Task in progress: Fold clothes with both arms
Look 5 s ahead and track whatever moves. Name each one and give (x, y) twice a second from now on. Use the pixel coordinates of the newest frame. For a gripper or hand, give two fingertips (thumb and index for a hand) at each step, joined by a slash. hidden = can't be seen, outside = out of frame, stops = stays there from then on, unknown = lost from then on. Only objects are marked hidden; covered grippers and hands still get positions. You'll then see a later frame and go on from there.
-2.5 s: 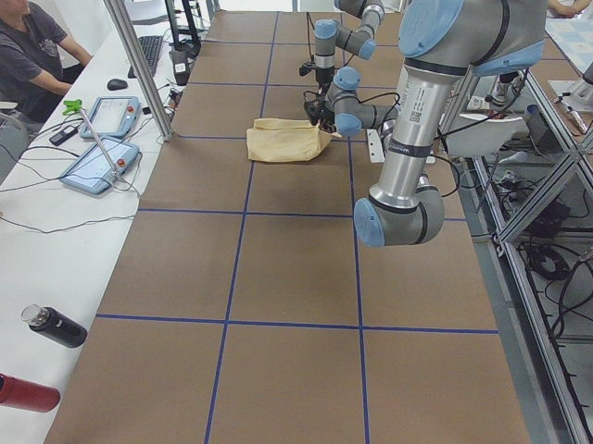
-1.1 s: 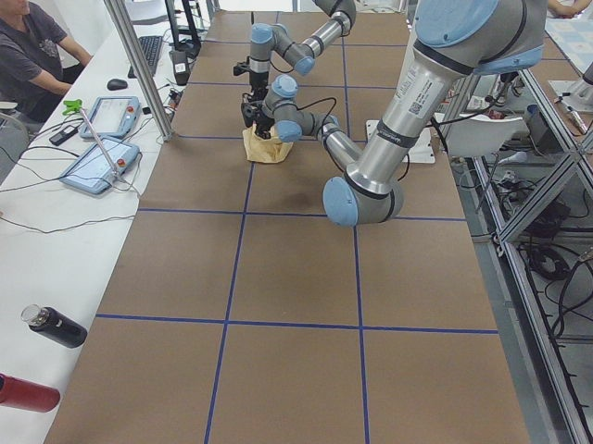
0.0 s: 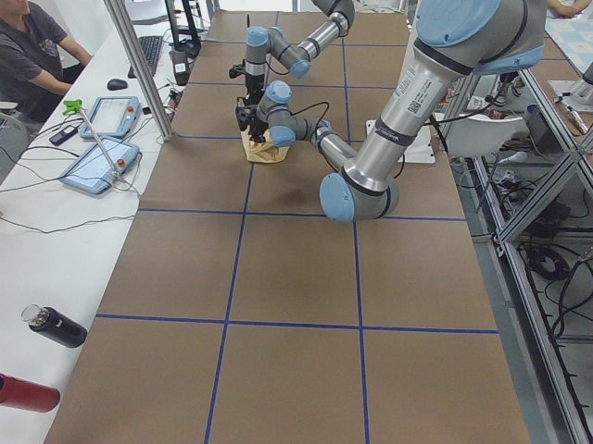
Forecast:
robot's left gripper: (250, 142)/(248, 132) (246, 147)/(241, 126) (237, 151)/(234, 129) (233, 153)/(231, 130) (233, 153)/(231, 130) (233, 151)/(232, 128) (231, 150)/(229, 127) (225, 161)/(226, 138) (222, 182)/(230, 159) (213, 196)/(223, 174) (212, 214)/(224, 193)
robot's right gripper: (248, 116)/(253, 113) (243, 110)/(254, 104) (262, 126)/(269, 118) (272, 136)/(273, 124) (269, 142)/(269, 129) (253, 144)/(253, 130) (234, 140)/(235, 126) (237, 129)/(237, 115) (247, 99)/(248, 86) (250, 61)/(249, 49) (258, 45)/(257, 33)

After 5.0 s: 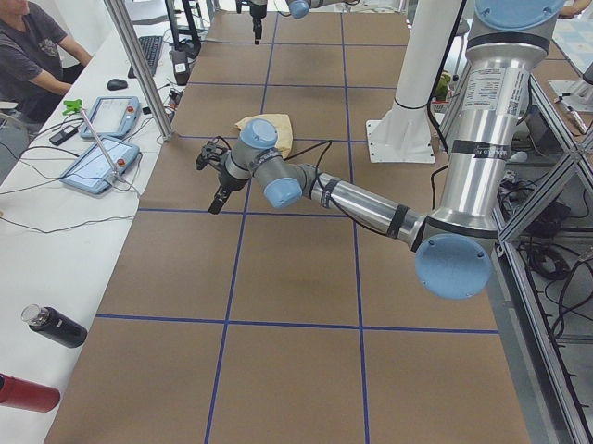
robot's left gripper: (212, 213)/(224, 192) (216, 242)/(231, 222) (216, 278)/(232, 253) (226, 306)/(238, 277) (240, 324)/(253, 293) (255, 320)/(265, 287) (257, 330)/(266, 297) (253, 322)/(260, 289) stops
robot's right gripper: (258, 45)/(256, 33) (267, 33)/(267, 21) (278, 20)/(281, 11) (296, 11)/(298, 4) (301, 8)/(302, 2) (300, 8)/(302, 2) (300, 8)/(303, 2) (300, 10)/(302, 3) (296, 11)/(298, 5) (298, 12)/(300, 6) (302, 12)/(306, 6)

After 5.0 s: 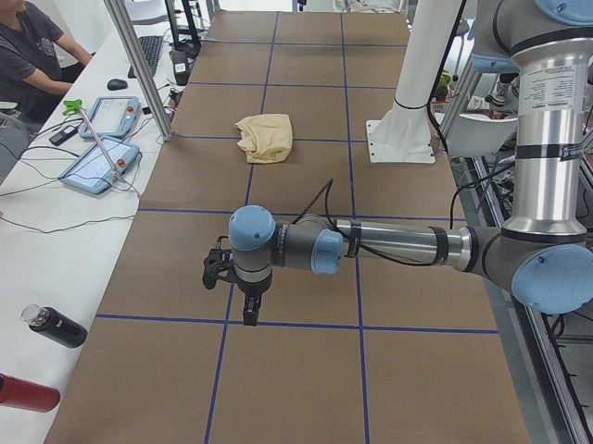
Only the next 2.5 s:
human hand on the left: outside outside (79, 75)/(86, 77) (76, 80)/(83, 82) (73, 84)/(79, 87) (70, 88)/(77, 90)

